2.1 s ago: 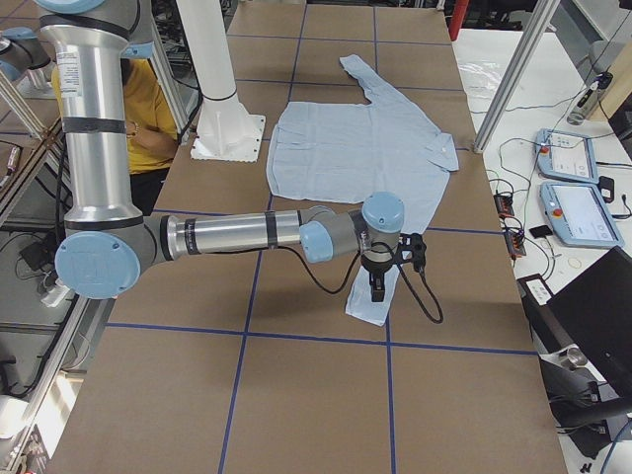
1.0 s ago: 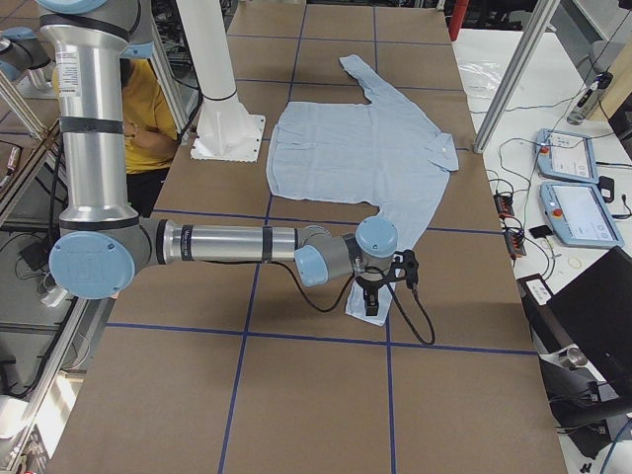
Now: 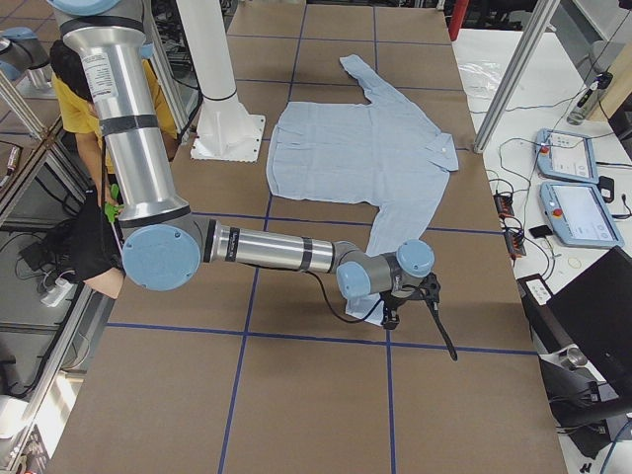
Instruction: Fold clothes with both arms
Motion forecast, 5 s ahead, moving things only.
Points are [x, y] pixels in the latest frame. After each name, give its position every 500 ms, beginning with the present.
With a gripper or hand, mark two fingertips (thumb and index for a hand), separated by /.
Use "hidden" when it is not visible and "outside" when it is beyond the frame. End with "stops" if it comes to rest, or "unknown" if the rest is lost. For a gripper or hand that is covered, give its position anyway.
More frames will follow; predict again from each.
hand on the right: outside outside outside [97, 102]/[91, 106] outside outside outside outside outside outside [112, 65]/[109, 56]
robot's right gripper: [383, 294]/[385, 322] [377, 301]/[378, 327] [376, 302]/[376, 327] [377, 304]/[378, 326] [380, 309]/[380, 323] [379, 312]/[379, 323] [379, 309]/[379, 325] [378, 314]/[378, 324] [385, 304]/[385, 305] [388, 257]/[388, 257] [381, 192]/[380, 192]

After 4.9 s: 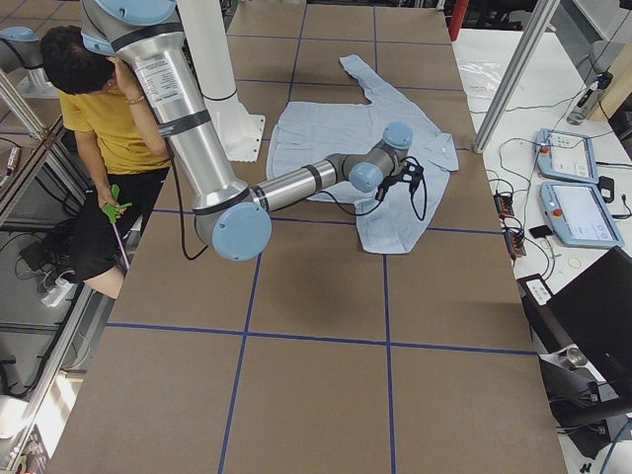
hand on the right: [112, 65]/[109, 56] [114, 66]/[112, 57] [117, 67]/[115, 57] [117, 67]/[115, 56] [117, 67]/[115, 57] [117, 67]/[117, 57] [117, 67]/[117, 57] [118, 67]/[118, 56] [110, 118]/[107, 117] [101, 148]/[97, 156] [98, 127]/[94, 136]
robot's left gripper: outside/[355, 3] outside/[355, 3] outside/[355, 2] outside/[356, 2] [372, 5]/[367, 12] [369, 28]/[367, 34] [361, 44]/[359, 50] [357, 49]/[355, 55] [354, 54]/[352, 59] [354, 55]/[352, 60] [356, 59]/[356, 60]
robot's right gripper: [381, 200]/[381, 200] [384, 143]/[384, 144] [385, 108]/[385, 108] [385, 103]/[385, 103] [392, 101]/[389, 105] [395, 88]/[384, 105] [395, 97]/[384, 115] [396, 105]/[384, 123] [396, 107]/[384, 126] stops

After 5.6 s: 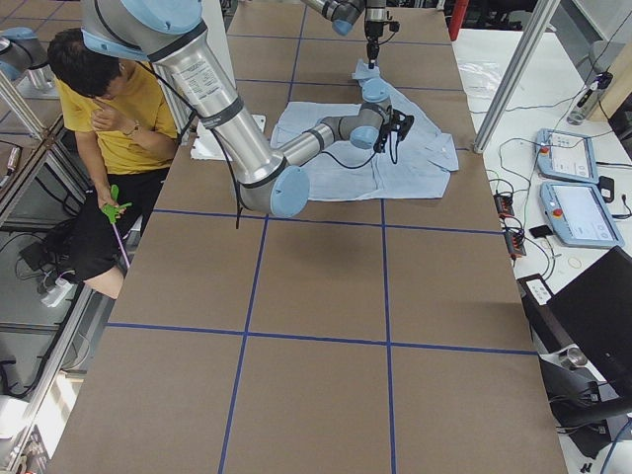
robot's left gripper: [370, 71]/[370, 71] [375, 103]/[375, 103] [379, 136]/[379, 136] [378, 146]/[378, 146] [371, 141]/[380, 142] [360, 117]/[367, 116] [366, 106]/[373, 105] [367, 104]/[374, 103] [365, 102]/[373, 100] stops
robot's right gripper: [394, 133]/[383, 152] [400, 167]/[391, 188] [402, 202]/[394, 225] [397, 212]/[389, 235] [371, 201]/[362, 223] [330, 180]/[320, 201] [300, 173]/[287, 190] [289, 184]/[277, 198] [286, 186]/[276, 198] [283, 187]/[274, 198] [279, 192]/[275, 197]

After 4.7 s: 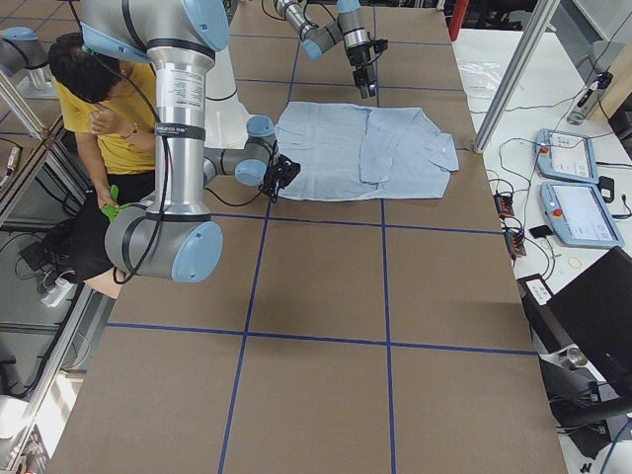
hand on the right: [95, 105]/[90, 115] [95, 104]/[90, 113] [95, 103]/[90, 112] [95, 103]/[90, 111] [94, 102]/[89, 111] [94, 102]/[88, 110] [94, 102]/[88, 110] [94, 102]/[88, 110] [94, 102]/[88, 110] [92, 98]/[86, 104] [90, 94]/[83, 98]
robot's left gripper: [365, 100]/[372, 98] [363, 99]/[370, 98] [345, 101]/[351, 101] [311, 98]/[316, 102] [296, 100]/[300, 105] [288, 103]/[291, 108] [287, 103]/[289, 108] [290, 105]/[290, 105] [287, 97]/[287, 97] [280, 85]/[280, 85] [287, 75]/[287, 75]
robot's right gripper: [282, 188]/[274, 198] [276, 195]/[275, 196] [276, 192]/[276, 192] [276, 184]/[276, 184] [276, 183]/[276, 183] [276, 183]/[276, 183] [276, 183]/[276, 183] [276, 183]/[276, 183] [277, 180]/[276, 180] [268, 172]/[268, 172] [275, 166]/[275, 166]

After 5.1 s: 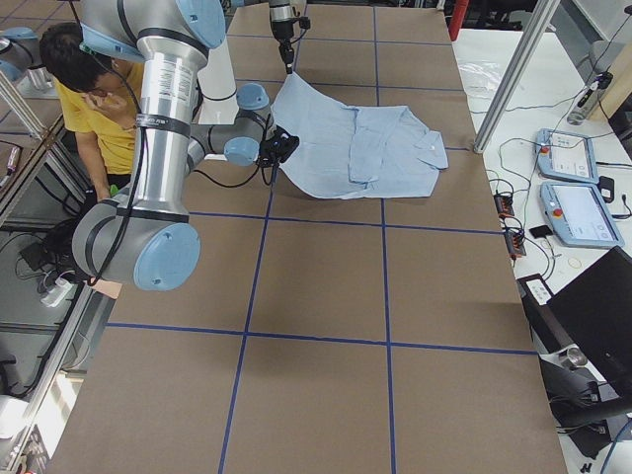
light blue shirt: [354, 145] [367, 148] [376, 149] [381, 149] [387, 149] [390, 151] stops
hand on the right: [90, 94]/[83, 97] [91, 94]/[84, 97] [99, 123]/[94, 129] [112, 170]/[109, 177] [123, 208]/[121, 218] stops
robot's left gripper: [291, 75]/[291, 75] [329, 72]/[329, 72] [353, 68]/[353, 68] [376, 81]/[376, 81] [393, 92]/[393, 92] [400, 100]/[400, 100] [400, 102]/[400, 102] [402, 102]/[402, 102] [403, 102]/[403, 102] [402, 96]/[406, 101] [402, 95]/[406, 100]
robot's right gripper: [278, 166]/[278, 166] [313, 168]/[313, 168] [352, 165]/[352, 165] [378, 171]/[378, 171] [399, 177]/[399, 177] [413, 183]/[413, 183] [416, 189]/[416, 189] [416, 196]/[416, 197] [417, 194]/[416, 195] [422, 183]/[413, 191] [394, 180]/[378, 196]

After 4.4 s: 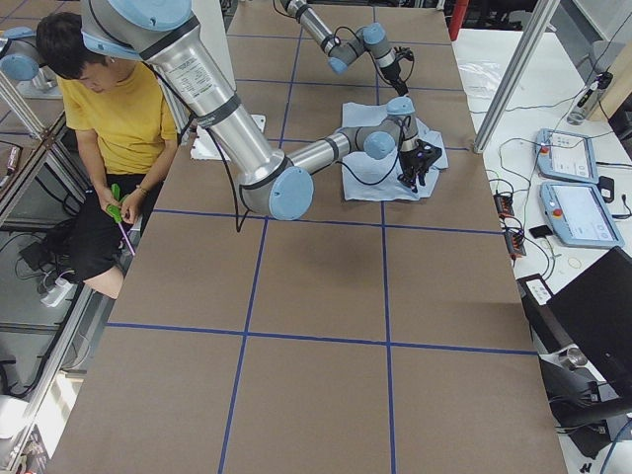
light blue shirt: [392, 152] [392, 152] [392, 152] [392, 152] [391, 153] [370, 157] [337, 164] [309, 170] stops
robot's left gripper: [402, 98]/[406, 101] [402, 95]/[406, 100] [402, 95]/[406, 100] [402, 95]/[407, 99] [402, 95]/[407, 99] [401, 95]/[406, 99] [401, 93]/[406, 96] [379, 92]/[385, 92] [348, 105]/[356, 106] [335, 113]/[342, 116] [329, 114]/[337, 118]
robot's right gripper: [422, 185]/[415, 192] [402, 179]/[386, 195] [374, 182]/[357, 197] [361, 187]/[345, 201] [354, 194]/[351, 197] [336, 186]/[336, 186] [276, 167]/[276, 167] [237, 158]/[236, 158] [290, 152]/[273, 164] [335, 158]/[315, 172] [341, 163]/[321, 178]

